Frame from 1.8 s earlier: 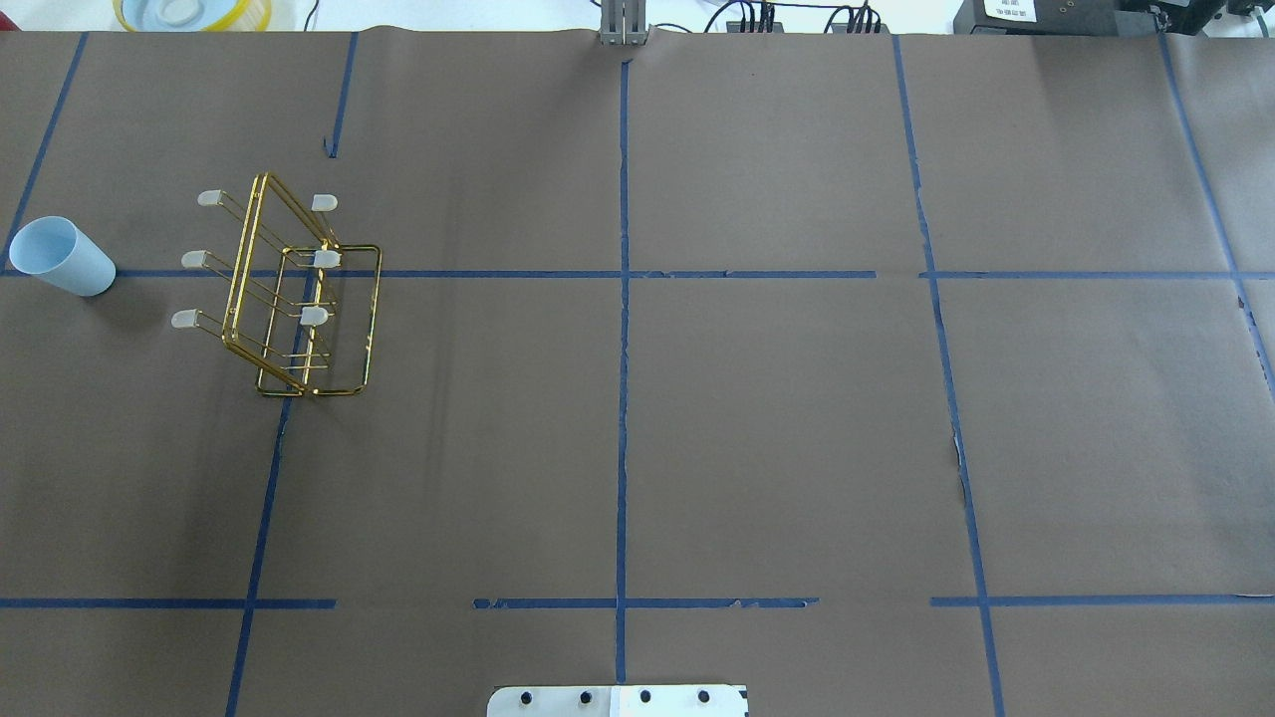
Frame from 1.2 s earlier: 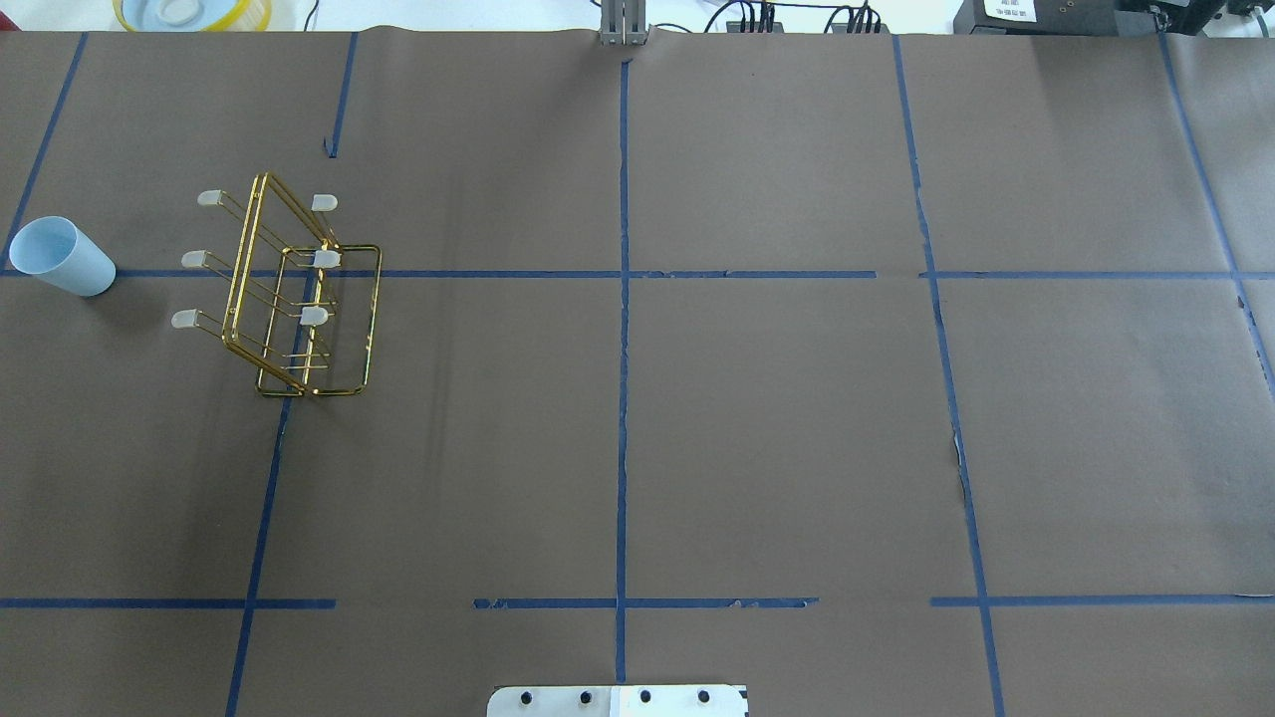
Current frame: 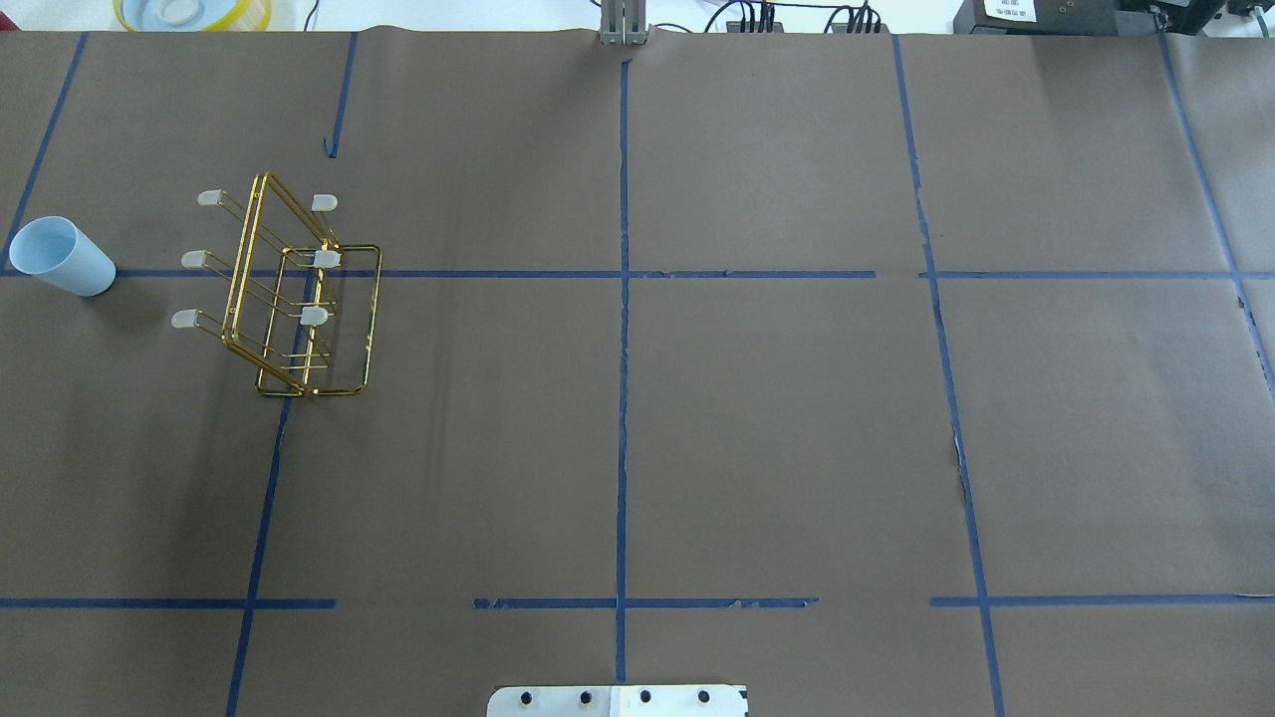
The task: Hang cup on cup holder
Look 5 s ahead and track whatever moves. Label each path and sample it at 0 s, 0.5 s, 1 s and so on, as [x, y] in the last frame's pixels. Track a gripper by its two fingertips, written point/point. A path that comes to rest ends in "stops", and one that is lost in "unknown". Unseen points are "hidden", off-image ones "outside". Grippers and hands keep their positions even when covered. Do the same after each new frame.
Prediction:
robot's left gripper: outside outside outside outside outside/[29, 253] outside/[23, 289] outside/[8, 270] outside/[55, 261] [2, 259]/[72, 268] [32, 250]/[101, 259] [36, 239]/[106, 247]

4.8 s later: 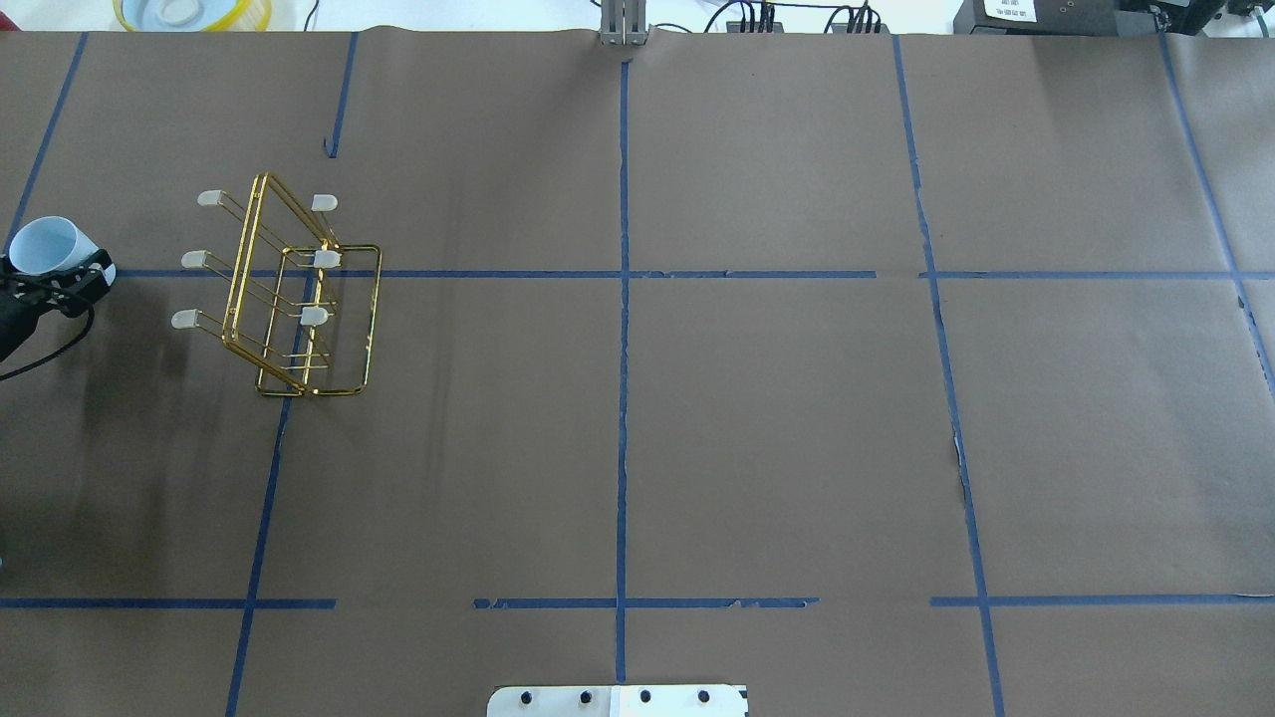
light blue cup: [62, 257] [61, 253] [59, 246] [52, 199] [20, 178] [14, 178] [31, 183] [48, 236] [62, 287] [80, 298] [98, 308]
robot's left gripper: [39, 243]/[108, 251] [35, 237]/[105, 244] [47, 231]/[104, 237] [49, 174]/[101, 186] [2, 148]/[67, 187] outside/[45, 174] [19, 133]/[56, 175] [68, 206]/[69, 230] [93, 264]/[73, 280] [122, 281]/[87, 294] [146, 291]/[107, 303]

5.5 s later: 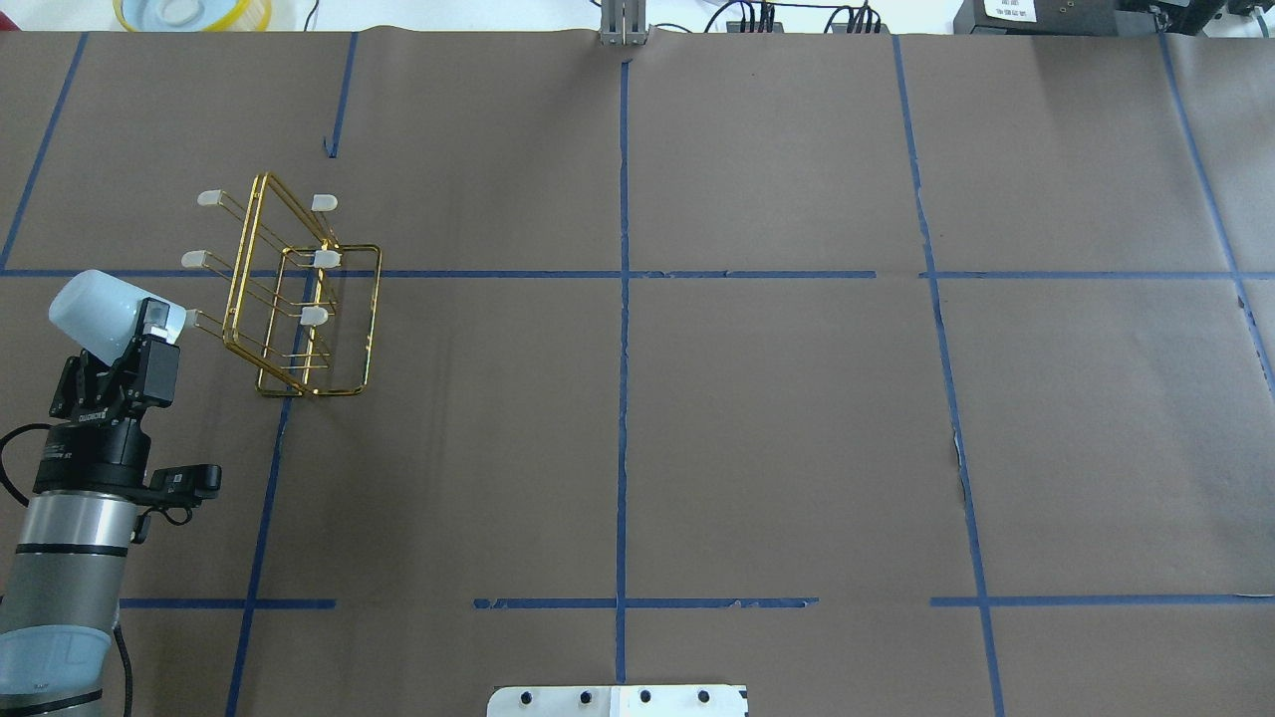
light blue cup: [116, 319] [120, 320] [131, 321] [150, 321] [179, 326] [210, 333] stops
robot's left gripper: [157, 296]/[116, 307] [160, 297]/[119, 307] [173, 298]/[131, 308] [193, 299]/[150, 308] [202, 303]/[159, 311] [218, 311]/[158, 321] [197, 285]/[137, 298] [124, 203]/[76, 221] outside outside outside

